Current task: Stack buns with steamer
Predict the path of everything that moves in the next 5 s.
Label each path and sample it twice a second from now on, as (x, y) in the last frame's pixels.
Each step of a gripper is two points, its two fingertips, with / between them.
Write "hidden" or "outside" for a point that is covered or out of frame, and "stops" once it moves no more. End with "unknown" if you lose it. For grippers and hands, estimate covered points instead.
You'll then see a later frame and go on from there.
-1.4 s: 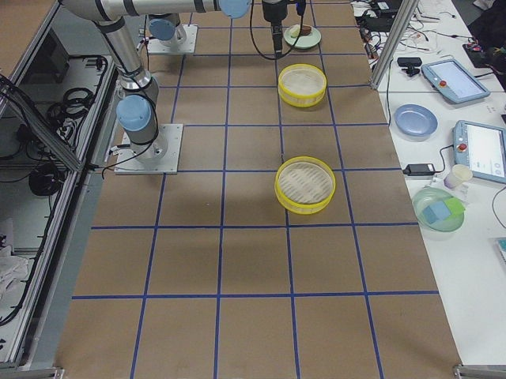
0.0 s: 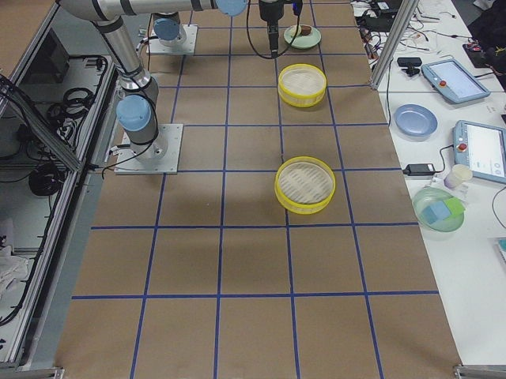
pale cream bun: (294, 32) (294, 32) (294, 32) (294, 32) (294, 32) hidden hidden (306, 59) (302, 75) (303, 81) (303, 83)
robot's left gripper: outside (292, 6)/(295, 14) (291, 19)/(295, 28) (291, 29)/(293, 35) (296, 28)/(297, 30) (306, 25)/(306, 25) (309, 41)/(310, 41) (303, 62)/(304, 62) (297, 64)/(306, 66) (301, 50)/(310, 54) (303, 30)/(308, 37)
robot's right gripper: (275, 41)/(275, 57) (275, 41)/(276, 57) (275, 41)/(276, 57) (275, 41)/(276, 57) (276, 42)/(277, 57) (281, 54)/(283, 71) (288, 92)/(292, 111) (300, 159)/(306, 180) (312, 192)/(318, 213) (313, 197)/(318, 216) (311, 202)/(315, 214)

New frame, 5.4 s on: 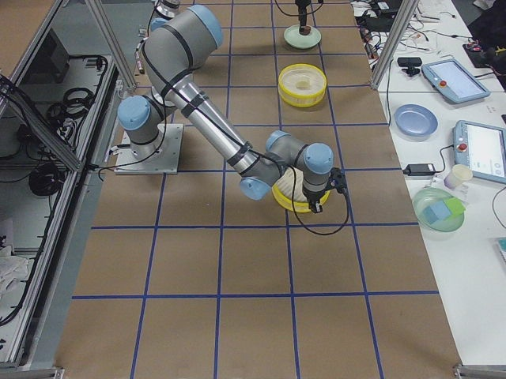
yellow steamer tray: (301, 183) (305, 153) (308, 122) (310, 91) (310, 72) (307, 74) stops
robot's left gripper: (301, 23)/(303, 33) (302, 18)/(300, 28) (305, 21)/(302, 30) (305, 28)/(302, 35) (305, 29)/(304, 32) (308, 23)/(308, 25) (312, 21)/(312, 21) (312, 21)/(313, 22) (311, 28)/(312, 28) (308, 37)/(309, 37) (304, 52)/(306, 52)
robot's right gripper: (311, 206)/(312, 208) (314, 178)/(315, 180) (319, 137)/(319, 138) (313, 93)/(313, 94) (307, 85)/(307, 87) (303, 87)/(303, 89) (301, 89)/(301, 91) (301, 88)/(301, 90) (302, 89)/(302, 90) (305, 84)/(304, 92) (303, 72)/(304, 86)

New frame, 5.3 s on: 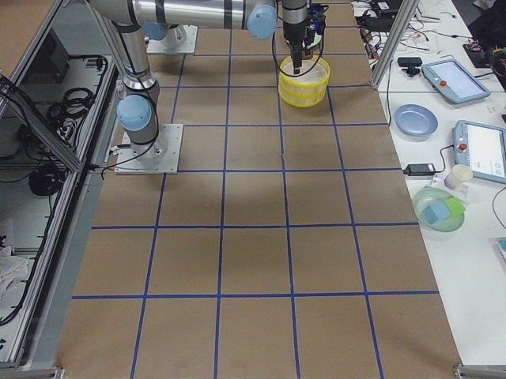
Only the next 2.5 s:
robot's left gripper: (302, 55)/(309, 55) (304, 48)/(315, 49) (300, 31)/(308, 37) (293, 1)/(297, 9) outside outside
robot's right gripper: (292, 56)/(295, 70) (279, 38)/(283, 54) (273, 36)/(277, 52) stops

